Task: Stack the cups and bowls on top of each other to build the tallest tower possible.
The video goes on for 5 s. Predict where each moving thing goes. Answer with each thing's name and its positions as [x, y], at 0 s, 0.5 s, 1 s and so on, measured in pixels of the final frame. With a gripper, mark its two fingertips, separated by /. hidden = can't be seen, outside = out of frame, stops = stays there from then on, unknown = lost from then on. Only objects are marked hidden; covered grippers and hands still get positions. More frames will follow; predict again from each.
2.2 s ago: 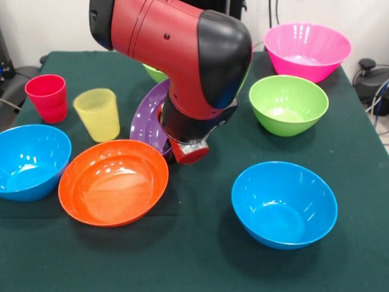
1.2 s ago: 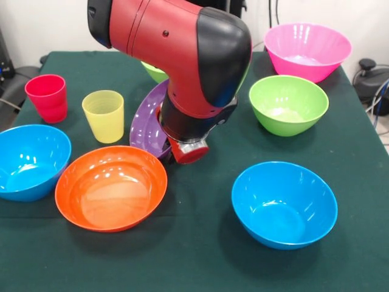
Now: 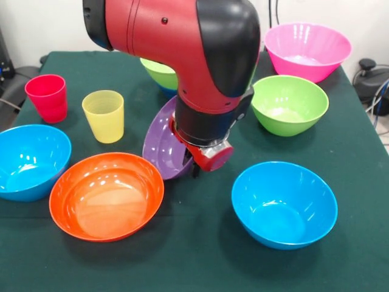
purple bowl: [172, 136] [182, 141] [187, 145] [190, 142] [193, 139] [200, 134] [206, 130] [204, 127] [199, 122] [187, 112] [177, 104]
gripper: [190, 173]/[190, 173] [197, 176]/[197, 176] [199, 177]/[199, 177] [201, 170]/[201, 170] [205, 162]/[205, 162] [211, 155]/[211, 155] [218, 152]/[218, 152] [214, 149]/[214, 149] [209, 142]/[209, 142] [198, 131]/[198, 131] [188, 125]/[188, 125]

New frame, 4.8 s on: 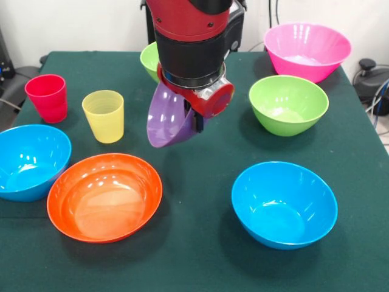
purple bowl: [180, 106] [172, 102] [171, 103] [170, 108] [170, 109] [165, 103] [154, 104] [144, 105] [139, 104] [140, 102] [144, 96]
gripper: [192, 127]/[192, 127] [186, 125]/[186, 125] [185, 127]/[185, 127] [182, 131]/[182, 131] [180, 133]/[180, 133] [173, 125]/[173, 125] [166, 124]/[166, 124] [161, 125]/[161, 125] [156, 125]/[156, 125] [159, 121]/[159, 121] [164, 115]/[164, 115]

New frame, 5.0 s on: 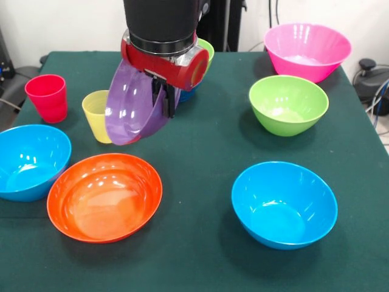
purple bowl: [144, 96] [136, 102] [136, 92] [137, 85] [137, 93] [128, 103] [111, 107] [93, 102] [82, 95] [86, 83] [95, 63]
gripper: [164, 115]/[164, 115] [157, 120]/[157, 120] [164, 112]/[164, 112] [166, 100]/[166, 100] [163, 109]/[163, 109] [155, 122]/[155, 122] [136, 122]/[136, 122] [116, 118]/[116, 118] [107, 109]/[107, 109] [120, 98]/[120, 98] [132, 77]/[132, 77]

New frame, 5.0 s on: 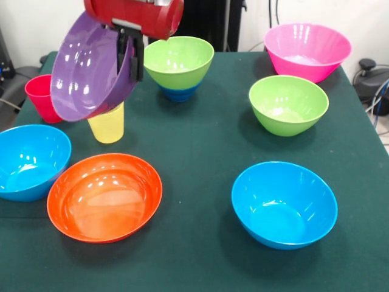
purple bowl: [95, 63] [104, 46] [98, 37] [97, 32] [96, 30] [95, 30] [95, 30] [92, 27] [92, 24] [102, 20] [114, 14]
gripper: [132, 77]/[132, 77] [143, 61]/[143, 61] [139, 55]/[139, 55] [136, 52]/[136, 52] [140, 49]/[140, 49] [143, 49]/[143, 49] [146, 45]/[146, 45] [142, 40]/[142, 40] [142, 37]/[142, 37] [147, 31]/[147, 31] [158, 24]/[158, 24]

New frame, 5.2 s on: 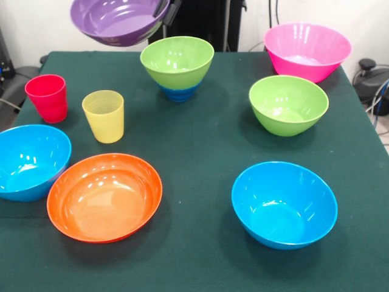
purple bowl: [120, 12] [130, 12] [134, 12] [139, 13] [148, 15] [156, 17] [159, 19] [159, 22] [158, 20] [159, 17] [162, 19]
gripper: [165, 21]/[165, 21] [173, 22]/[173, 22] [176, 24]/[176, 24] [180, 27]/[180, 27] [189, 29]/[189, 29] [197, 31]/[197, 31] [198, 34]/[198, 34] [198, 36]/[198, 36] [196, 33]/[196, 33] [196, 29]/[196, 29] [197, 33]/[197, 33]

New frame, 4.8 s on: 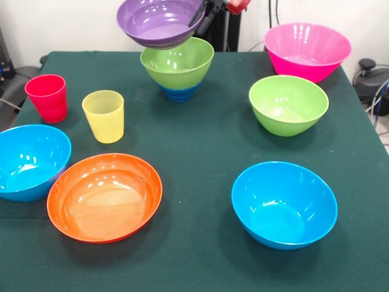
purple bowl: [161, 17] [162, 22] [169, 26] [175, 29] [179, 30] [179, 30] [179, 29] [177, 28] [171, 26] stops
gripper: [197, 30]/[197, 30] [198, 35]/[198, 35] [204, 40]/[204, 40] [210, 42]/[210, 42] [215, 43]/[215, 43] [215, 43]/[215, 43] [214, 43]/[214, 43] [210, 42]/[210, 42] [205, 41]/[205, 41] stops

